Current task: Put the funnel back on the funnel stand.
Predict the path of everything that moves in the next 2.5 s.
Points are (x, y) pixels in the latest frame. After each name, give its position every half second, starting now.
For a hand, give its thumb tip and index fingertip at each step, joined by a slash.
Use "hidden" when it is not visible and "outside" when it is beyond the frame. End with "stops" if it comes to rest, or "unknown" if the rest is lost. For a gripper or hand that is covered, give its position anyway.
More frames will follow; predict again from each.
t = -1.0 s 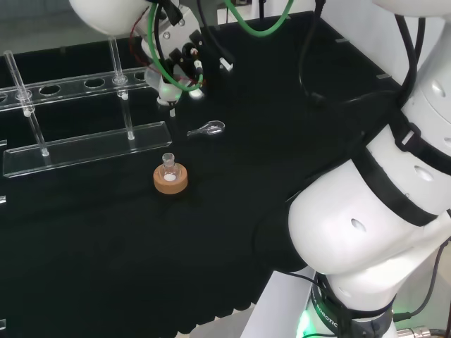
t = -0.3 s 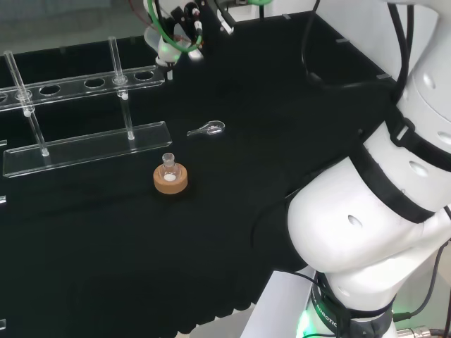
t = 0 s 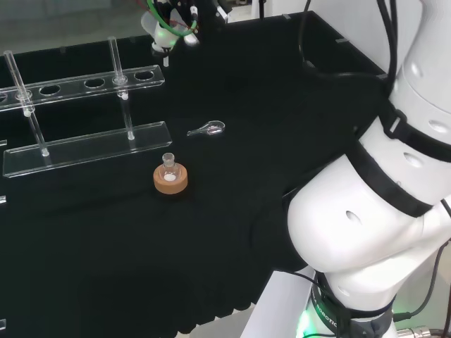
translucent plastic funnel: (158, 34) (150, 27) (136, 35) (140, 44) (142, 55) (142, 67)
robot hand: (160, 52)/(168, 38) (151, 45)/(160, 32) (137, 53)/(146, 39) (140, 62)/(149, 48) (141, 69)/(151, 55) (136, 74)/(150, 61)

